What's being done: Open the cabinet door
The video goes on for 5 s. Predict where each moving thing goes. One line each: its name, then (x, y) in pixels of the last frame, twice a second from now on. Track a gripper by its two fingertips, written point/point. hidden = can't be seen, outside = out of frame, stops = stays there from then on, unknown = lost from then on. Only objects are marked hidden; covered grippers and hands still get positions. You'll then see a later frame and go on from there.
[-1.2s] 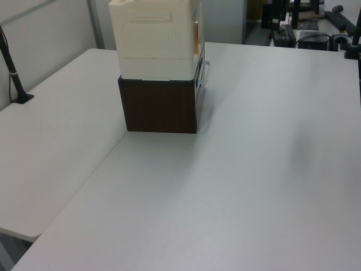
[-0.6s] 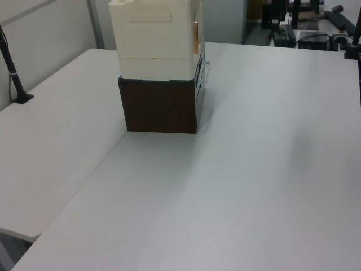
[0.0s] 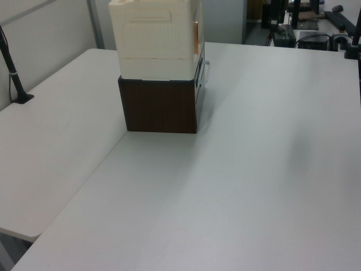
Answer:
cream cabinet door: (198, 27) (198, 27) (198, 27) (198, 27) (197, 27) (197, 27) (197, 27) (196, 27) (196, 27) (203, 25) (217, 21)
gripper: (281, 22)/(275, 31) (266, 22)/(259, 30) (237, 18)/(234, 22) (210, 21)/(206, 25) (198, 26)/(194, 30) (198, 26)/(195, 29) (197, 26)/(194, 29) (195, 28)/(193, 29) (195, 28)/(194, 29) (212, 26)/(210, 27) (235, 19)/(233, 21)

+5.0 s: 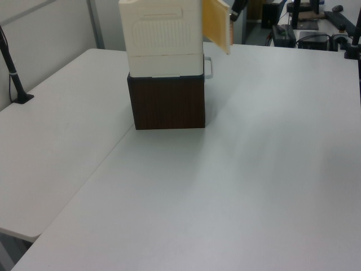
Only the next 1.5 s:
cream cabinet door: (216, 21) (231, 15) (235, 9) (234, 6)
gripper: (233, 20)/(232, 21) (269, 7)/(262, 11) outside outside

